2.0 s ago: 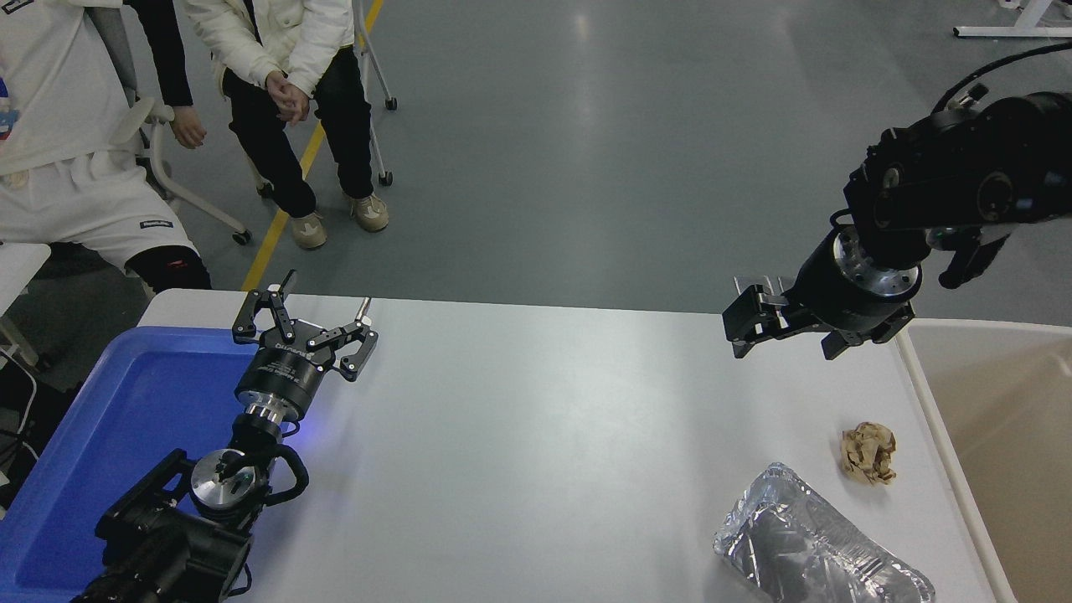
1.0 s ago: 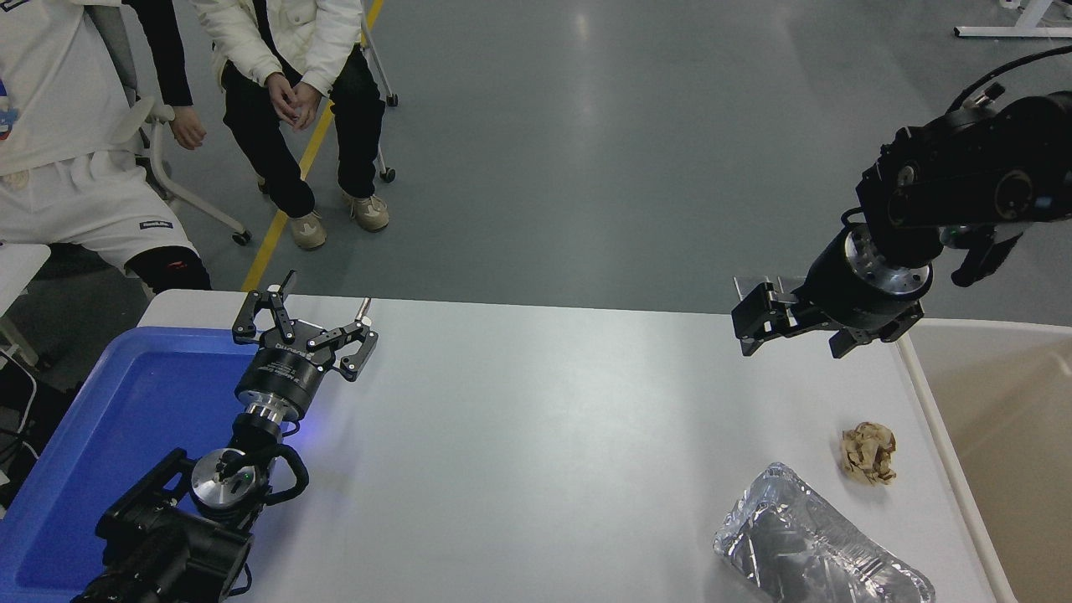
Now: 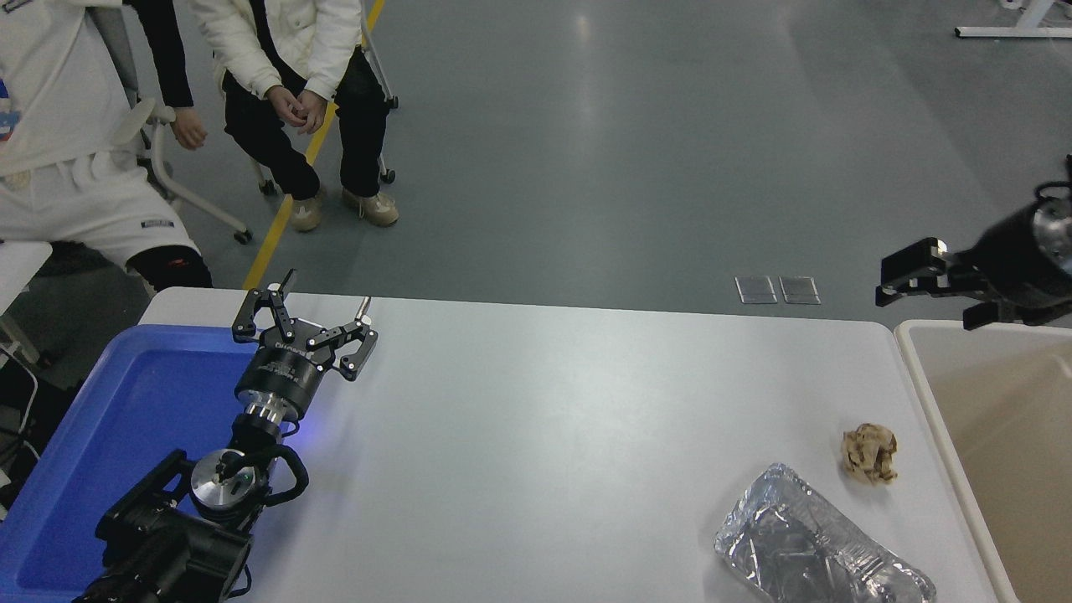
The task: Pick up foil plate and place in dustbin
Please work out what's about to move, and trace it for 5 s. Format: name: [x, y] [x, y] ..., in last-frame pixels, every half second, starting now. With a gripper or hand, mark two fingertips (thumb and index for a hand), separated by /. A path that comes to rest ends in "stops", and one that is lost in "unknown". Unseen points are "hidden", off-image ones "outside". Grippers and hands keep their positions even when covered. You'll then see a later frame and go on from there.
silver foil plate: [817, 548] [817, 548] [817, 548] [817, 548] [817, 548] [817, 548] [817, 548] [822, 541] [817, 519] [810, 473] [829, 414]
human hand on the left: [176, 134]/[189, 149] [176, 134]/[189, 149] [176, 134]/[189, 149] [176, 134]/[189, 149] [176, 133]/[189, 146] [176, 131]/[188, 143] [176, 131]/[188, 142] [182, 132]/[196, 142] [203, 119]/[218, 128] [224, 66]/[239, 73] [245, 41]/[261, 45]
robot's right gripper: [860, 282]/[940, 304] [1006, 394]/outside [1035, 473]/outside [938, 477]/[1017, 466] [844, 515]/[903, 484] [819, 531]/[875, 503] [820, 544]/[855, 526] [852, 538]/[852, 538] [847, 527]/[847, 527] [836, 456]/[836, 456] [871, 376]/[871, 376]

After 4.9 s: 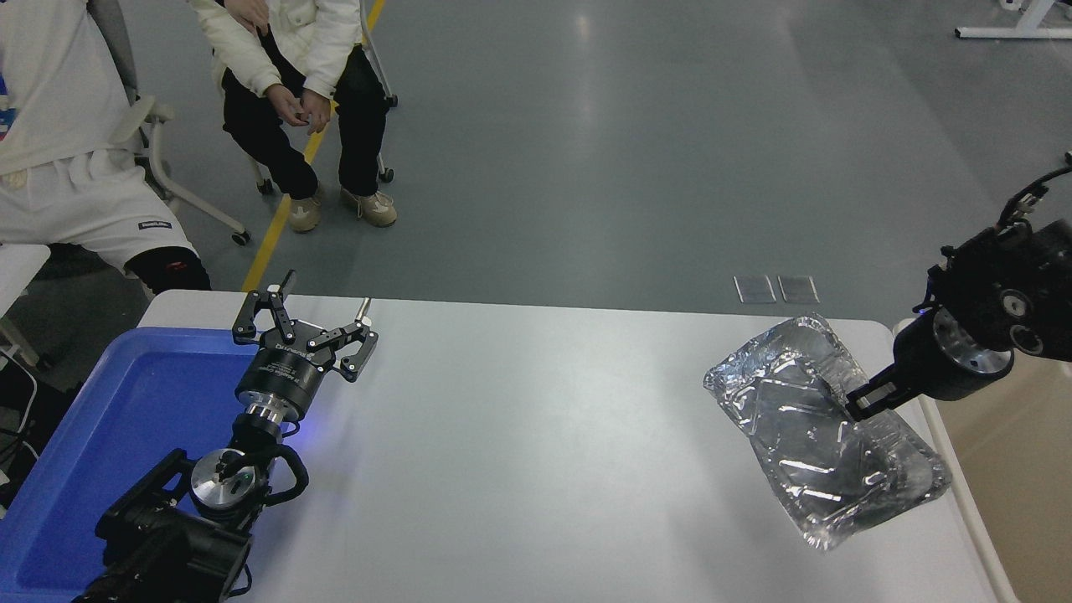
silver foil plate: [824, 430] [847, 346] [835, 315] [936, 265] [1060, 296] [1062, 374] [1051, 450] [1026, 478] hidden hidden hidden
human hand on the left: [248, 28]/[265, 32] [231, 90]/[246, 96] [260, 101]/[285, 94] [281, 109]/[311, 124] [251, 116]/[278, 116] [174, 129]/[186, 141] [176, 127]/[188, 139] [176, 127]/[188, 139] [151, 116]/[162, 137] [121, 121]/[137, 144] [98, 146]/[112, 163]
middle human hand: [301, 107]/[301, 124] [301, 107]/[301, 126] [305, 109]/[303, 126] [308, 110]/[308, 127] [330, 107]/[332, 122] [332, 109]/[333, 129] [330, 114]/[331, 136] [319, 108]/[317, 130] stops
human hand on the right: [306, 109]/[312, 131] [306, 109]/[313, 132] [308, 109]/[313, 132] [315, 104]/[317, 124] [332, 94]/[335, 111] [330, 104]/[337, 124] [327, 112]/[333, 136] [321, 109]/[322, 130] stops
robot's right gripper: [863, 392]/[863, 392] [883, 323]/[883, 323] [867, 297]/[867, 297] [990, 275]/[990, 275] outside outside outside outside outside outside [1023, 60]/outside

